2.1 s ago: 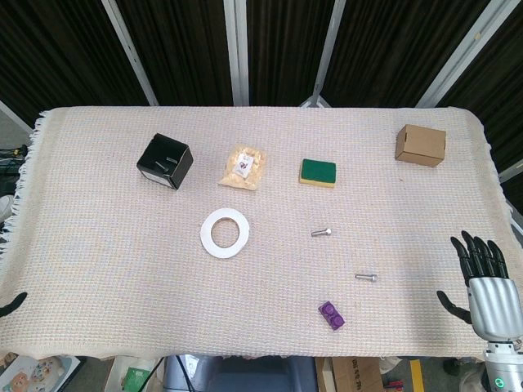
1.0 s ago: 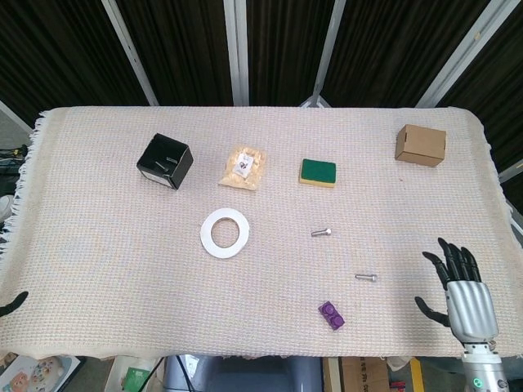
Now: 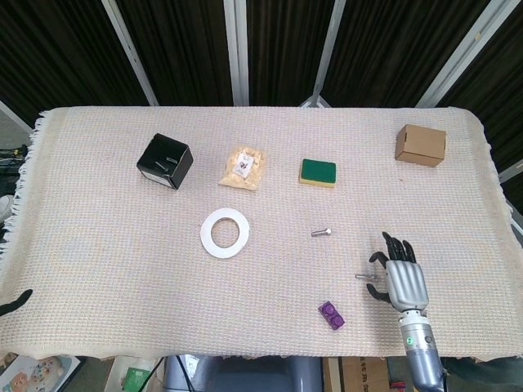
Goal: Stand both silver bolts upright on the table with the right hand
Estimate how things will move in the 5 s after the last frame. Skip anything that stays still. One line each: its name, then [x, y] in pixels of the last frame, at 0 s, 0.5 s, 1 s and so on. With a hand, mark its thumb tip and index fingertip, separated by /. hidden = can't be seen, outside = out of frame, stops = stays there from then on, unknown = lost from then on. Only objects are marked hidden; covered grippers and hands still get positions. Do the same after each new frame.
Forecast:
silver bolt: [366, 278] [366, 278] [366, 278] [366, 278] [366, 276] [366, 276] [365, 276] [364, 275] [363, 272] [362, 269] [361, 263]
right robot hand: [369, 285]/[371, 261] [370, 281]/[373, 263] [364, 283]/[366, 266] [362, 280]/[364, 269] [361, 278]/[362, 270] [361, 278]/[363, 272] [360, 278]/[361, 272] [358, 277]/[360, 271] [358, 275]/[361, 268] [359, 272]/[363, 265] [358, 265]/[362, 260]

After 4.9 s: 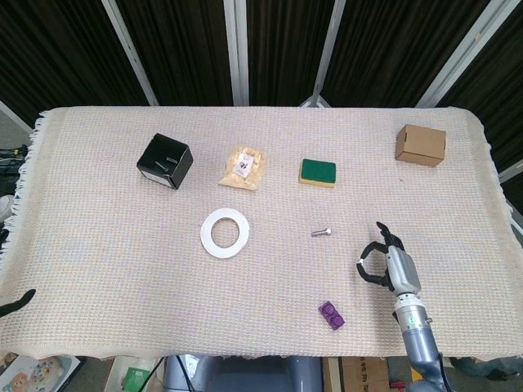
right robot hand: [359, 265]/[362, 259] [357, 269]/[360, 262] [361, 271]/[364, 263] [361, 274]/[362, 256] [356, 268]/[356, 242] [340, 257]/[337, 230] [317, 246]/[315, 220] [318, 238]/[315, 213] [316, 240]/[315, 221] [317, 239]/[316, 226] [315, 239]/[315, 230]

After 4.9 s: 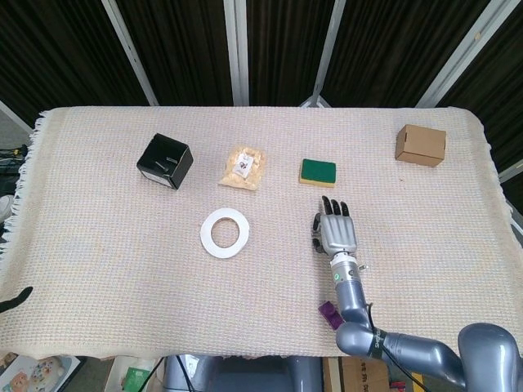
silver bolt: [321, 233] [321, 234] [320, 234] [317, 234] [315, 232] [312, 230] stops
right robot hand: [315, 239]/[315, 229] [315, 238]/[316, 231] [314, 237]/[315, 232] [311, 237]/[312, 230] [309, 234]/[310, 228] [309, 233]/[310, 227] [309, 231]/[311, 225] [309, 231]/[310, 216] [309, 233]/[310, 200] [369, 225]/[381, 180] [409, 277]/[416, 230]

